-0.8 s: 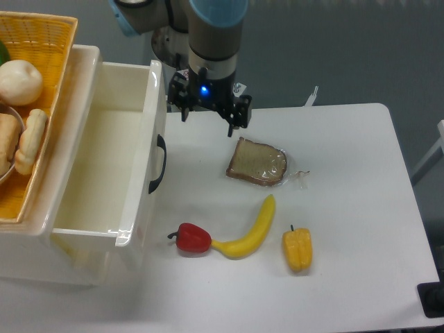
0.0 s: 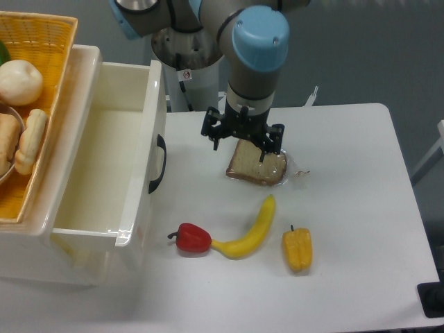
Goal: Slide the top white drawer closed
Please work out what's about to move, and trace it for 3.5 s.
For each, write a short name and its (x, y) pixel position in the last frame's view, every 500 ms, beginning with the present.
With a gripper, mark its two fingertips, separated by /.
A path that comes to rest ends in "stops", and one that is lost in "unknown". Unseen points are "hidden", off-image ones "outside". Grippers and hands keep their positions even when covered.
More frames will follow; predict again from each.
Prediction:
white drawer with black handle: (114, 158) (114, 158) (114, 158) (112, 158) (101, 158) (78, 157) (67, 156) (64, 156)
gripper: (260, 158)/(218, 147) (263, 164)/(223, 159) (242, 175)/(203, 171) (222, 183)/(184, 178) (207, 188)/(168, 180) (184, 189)/(145, 179) (173, 190)/(134, 178) (170, 190)/(131, 177)

